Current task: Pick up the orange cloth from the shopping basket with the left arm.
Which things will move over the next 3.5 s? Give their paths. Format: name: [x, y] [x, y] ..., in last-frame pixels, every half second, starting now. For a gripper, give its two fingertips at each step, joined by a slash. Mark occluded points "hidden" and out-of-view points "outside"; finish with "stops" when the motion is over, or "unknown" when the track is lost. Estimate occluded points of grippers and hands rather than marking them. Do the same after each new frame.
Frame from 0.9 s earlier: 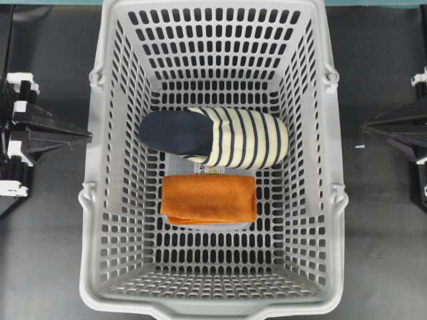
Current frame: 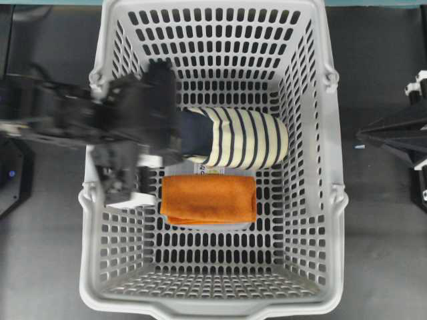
orange cloth: [209, 199] [209, 199] [209, 199] [211, 197] [220, 185] [227, 175] stops
left gripper: [167, 137]/[163, 163] [182, 153]/[179, 181] [197, 169]/[194, 200] [209, 180]/[206, 210] [209, 170]/[207, 189] [209, 163]/[208, 172] [208, 161]/[207, 170] [207, 160]/[206, 169]
right gripper: [357, 131]/[357, 136] [356, 133]/[356, 137] [356, 134]/[356, 138] [356, 135]/[356, 139] [357, 134]/[357, 139] [357, 135]/[357, 139] [356, 138]/[356, 142] [356, 140]/[356, 145]

